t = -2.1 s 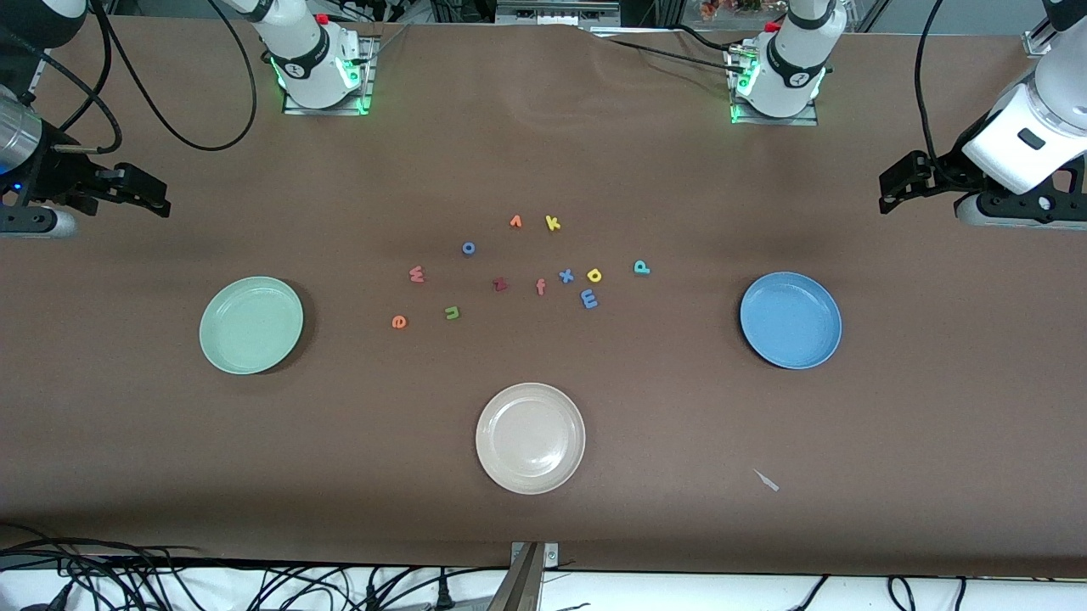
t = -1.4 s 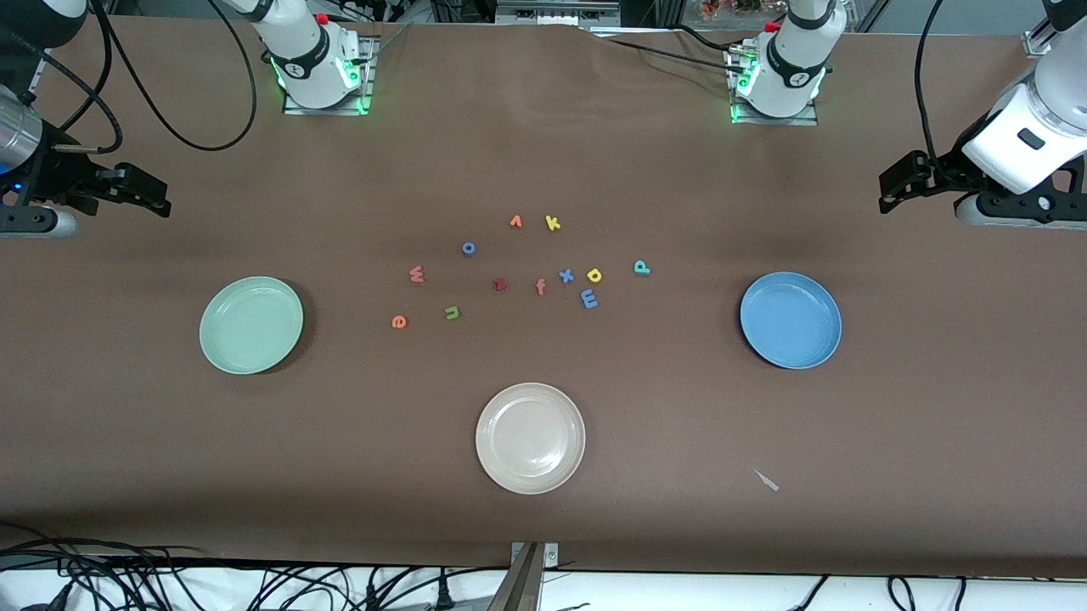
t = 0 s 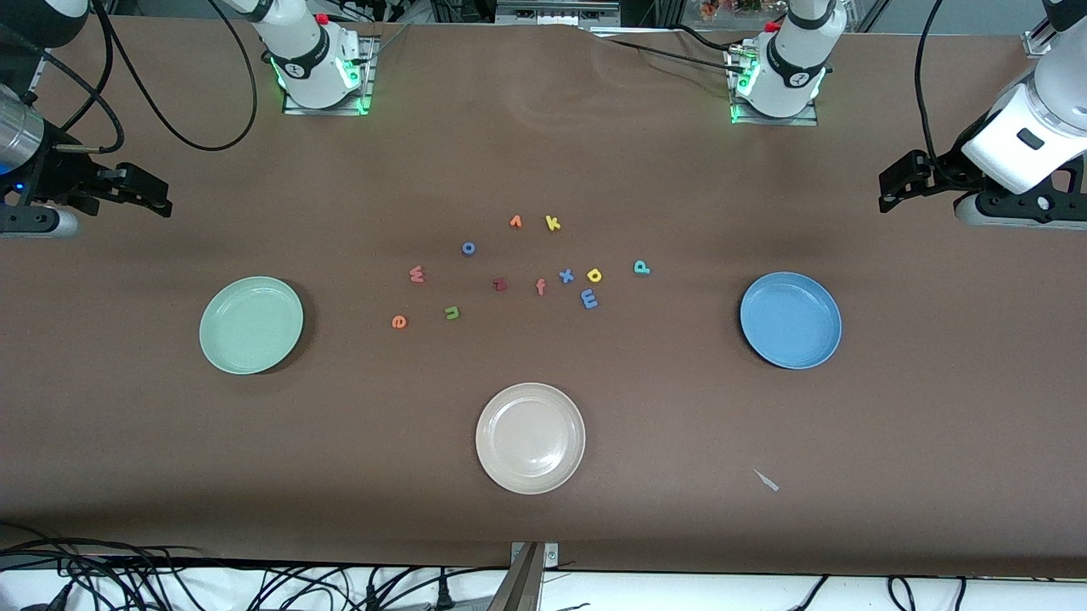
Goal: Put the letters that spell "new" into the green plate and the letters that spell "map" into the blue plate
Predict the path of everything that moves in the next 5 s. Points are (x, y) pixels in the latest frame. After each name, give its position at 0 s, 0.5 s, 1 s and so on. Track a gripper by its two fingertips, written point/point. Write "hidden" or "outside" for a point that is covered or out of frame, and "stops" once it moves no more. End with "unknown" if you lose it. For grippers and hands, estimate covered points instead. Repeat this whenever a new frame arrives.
robot's left gripper: (882, 207)/(951, 211) (882, 207)/(951, 211) (882, 207)/(951, 211) (882, 206)/(950, 210) (882, 206)/(950, 210) (882, 206)/(950, 209) (882, 205)/(950, 209) (877, 205)/(945, 209) (810, 230)/(871, 239) (694, 287)/(746, 289) (582, 305)/(626, 292)
robot's right gripper: (100, 210)/(167, 212) (104, 211)/(170, 212) (108, 211)/(175, 211) (110, 211)/(177, 211) (110, 211)/(177, 211) (110, 211)/(177, 211) (110, 211)/(177, 211) (110, 211)/(177, 211) (109, 211)/(176, 211) (110, 214)/(177, 214) (140, 229)/(205, 224)

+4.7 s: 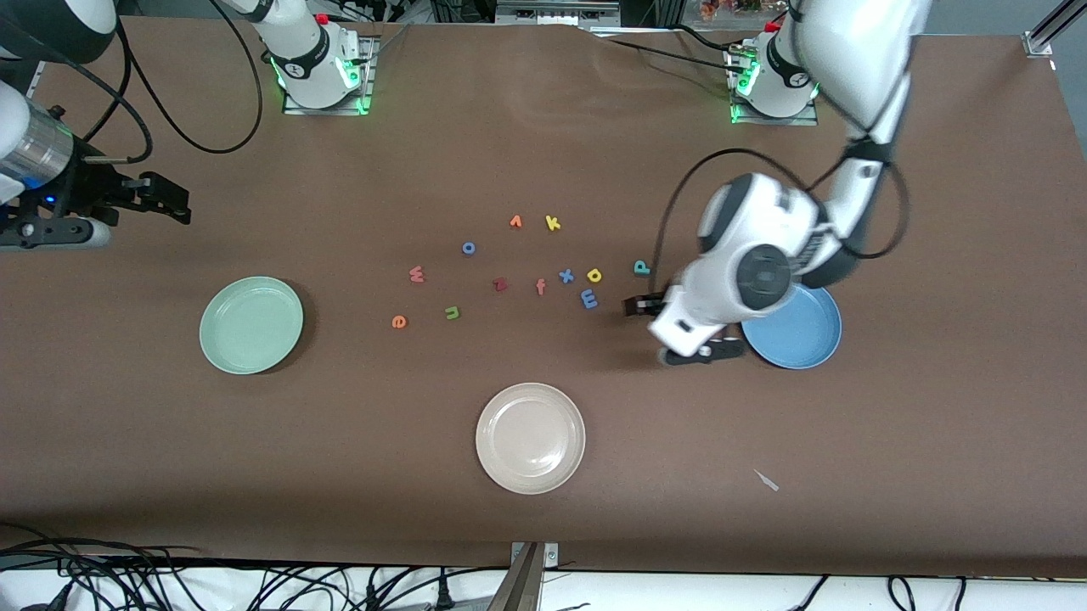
blue letter m: (588, 299) hidden hidden hidden hidden hidden hidden hidden hidden hidden (791, 324)
robot's left gripper: (639, 308)/(688, 303) (567, 296)/(608, 281) (584, 301)/(614, 293) (579, 301)/(609, 293) (579, 297)/(594, 293) (580, 299)/(592, 296) (649, 299)/(663, 296) (764, 313)/(779, 315) (788, 319)/(807, 323) (732, 301)/(776, 317) (645, 274)/(691, 279)
robot's right gripper: (118, 220)/(185, 219) (167, 244)/(228, 239) (233, 284)/(287, 277) (293, 293)/(341, 285) (350, 285)/(395, 277) (381, 279)/(424, 268) (391, 280)/(429, 269) (395, 279)/(428, 270) (404, 277)/(424, 272) (409, 278)/(421, 275) (402, 280)/(414, 276)

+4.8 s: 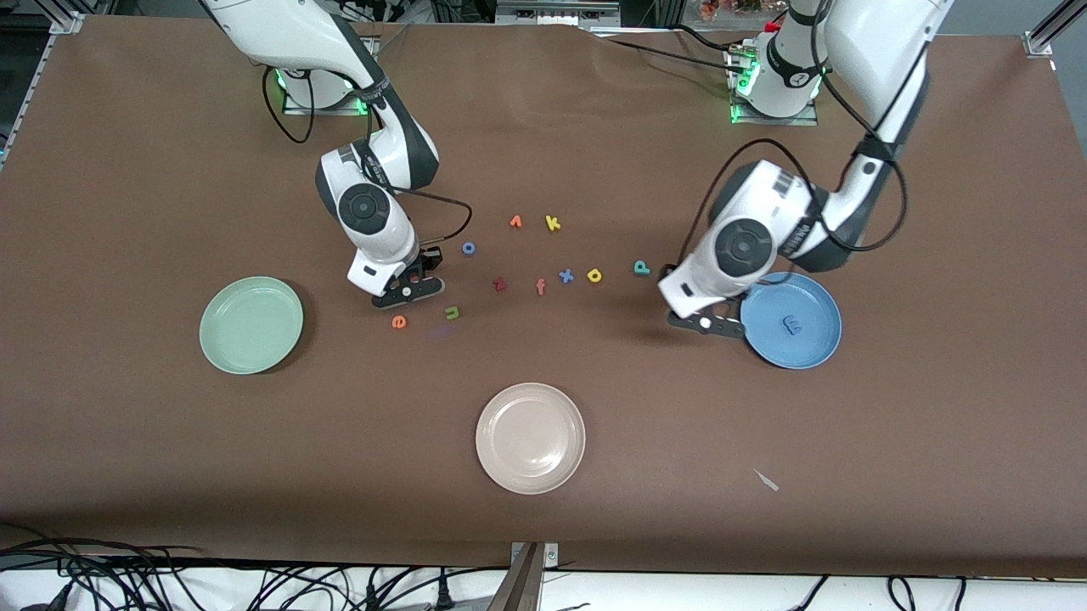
yellow letter a: (594, 275) hidden hidden hidden hidden hidden hidden hidden hidden (776, 319) (776, 319)
robot's left gripper: (674, 283)/(720, 292) (601, 277)/(644, 270) (582, 281)/(610, 269) (580, 277)/(602, 266) (585, 277)/(596, 271) (639, 276)/(651, 271) (739, 293)/(754, 292) (779, 306)/(794, 307) (739, 299)/(779, 300) (647, 282)/(691, 272) (626, 278)/(661, 254)
robot's right gripper: (409, 278)/(421, 275) (343, 299)/(356, 295) (270, 310)/(283, 306) (249, 321)/(264, 315) (250, 330)/(294, 316) (311, 325)/(356, 319) (355, 321)/(399, 324) (366, 320)/(408, 324) (375, 321)/(414, 324) (383, 321)/(410, 323) (387, 322)/(405, 324)

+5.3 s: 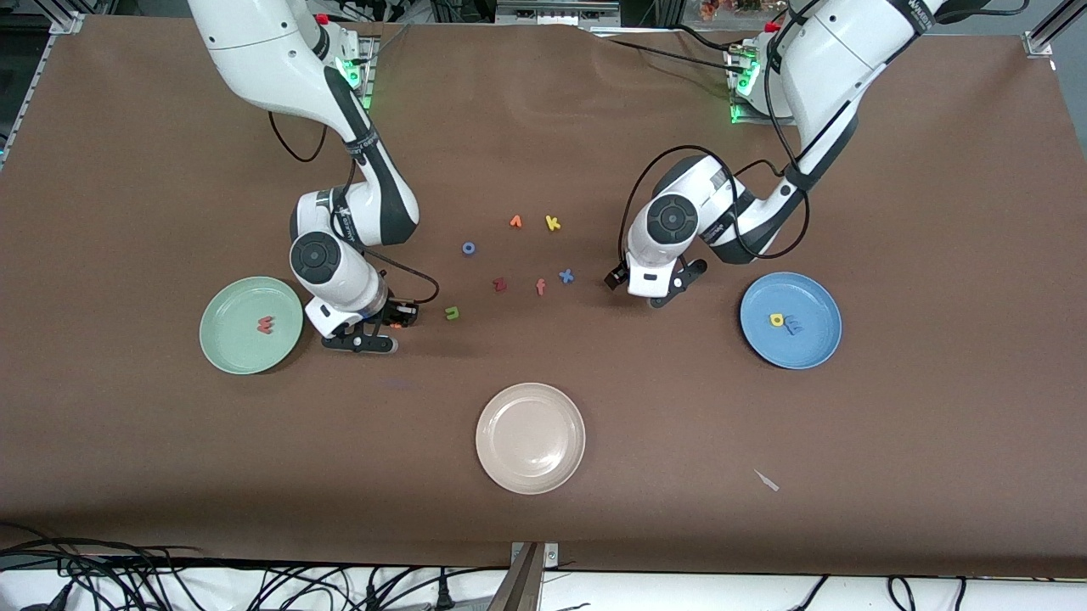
orange letter e: (399, 321) (395, 319) hidden hidden (263, 311) hidden (263, 311) stops
robot's left gripper: (616, 278)/(648, 252) (617, 273)/(642, 253) (625, 275)/(643, 260) (631, 273)/(641, 265) (639, 271)/(649, 263) (691, 282)/(703, 275) (767, 304)/(783, 300) (747, 314)/(795, 306) (746, 303)/(805, 299) (819, 275)/(884, 277) (867, 258)/(932, 261)
robot's right gripper: (388, 323)/(404, 324) (391, 321)/(404, 322) (359, 318)/(373, 318) (276, 311)/(290, 308) (241, 307)/(265, 301) (265, 314)/(310, 306) (325, 307)/(371, 303) (387, 306)/(433, 304) (421, 314)/(465, 307) stops

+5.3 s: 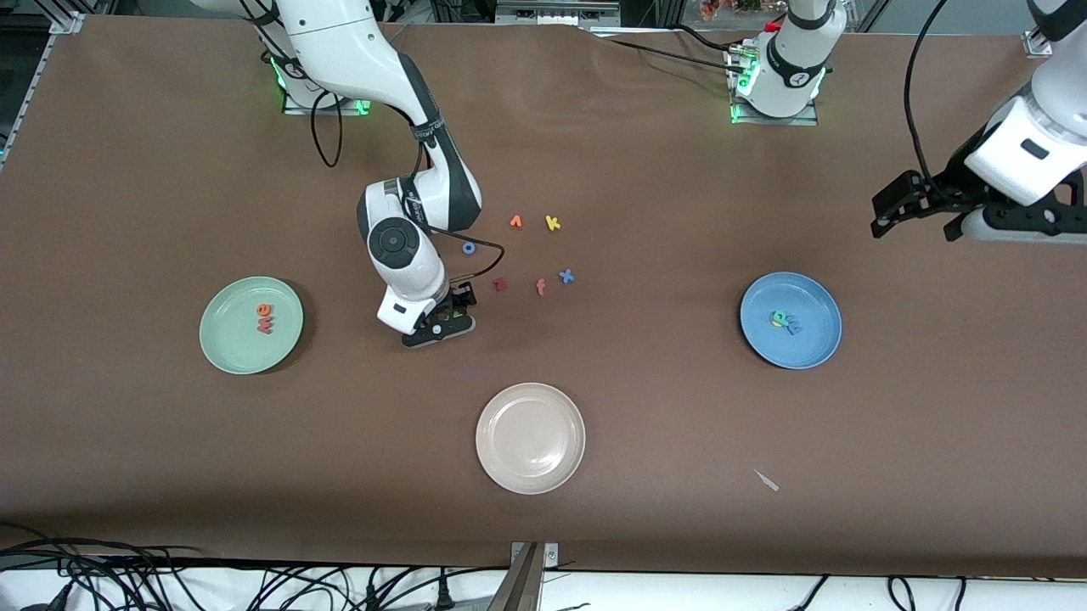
robot's left gripper: (874, 232)/(941, 235) (870, 220)/(937, 224) (867, 220)/(934, 224) (862, 218)/(929, 223) stops
robot's right gripper: (427, 322)/(462, 311) (436, 321)/(466, 311) (441, 319)/(467, 311) (443, 320)/(465, 313) (443, 319)/(463, 313) (444, 319)/(459, 314) (445, 319)/(458, 315) (444, 315)/(456, 310) (361, 320)/(374, 315) (279, 324)/(292, 319) (245, 325)/(270, 318)

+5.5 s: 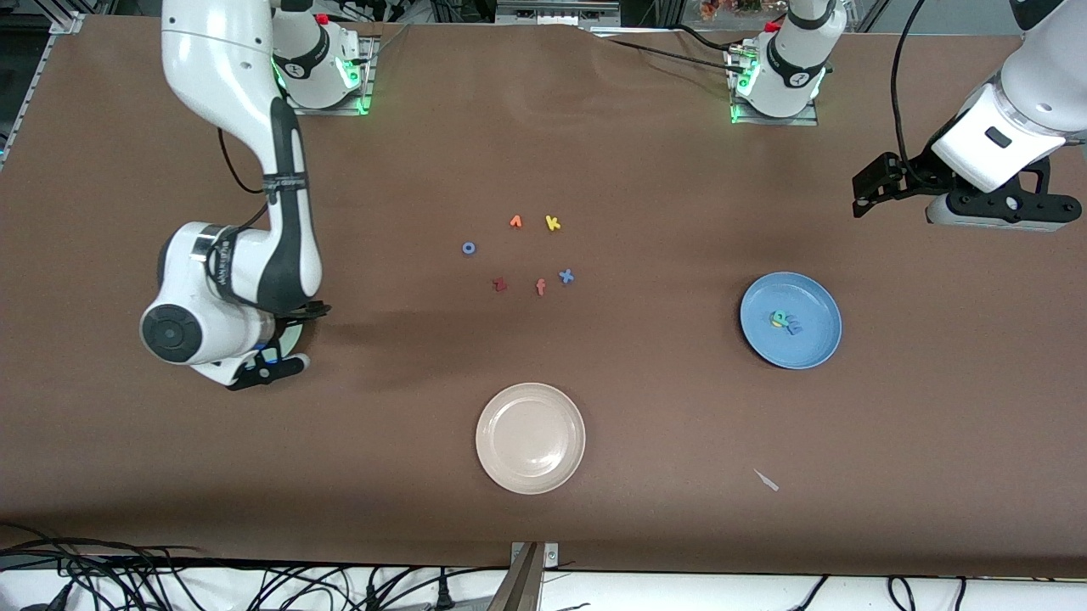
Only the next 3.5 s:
robot's right gripper: (269, 324)/(316, 312) (318, 309)/(367, 302) (319, 307)/(369, 298) (285, 304)/(338, 289) (169, 247)/(233, 234) (109, 213)/(178, 206) stops

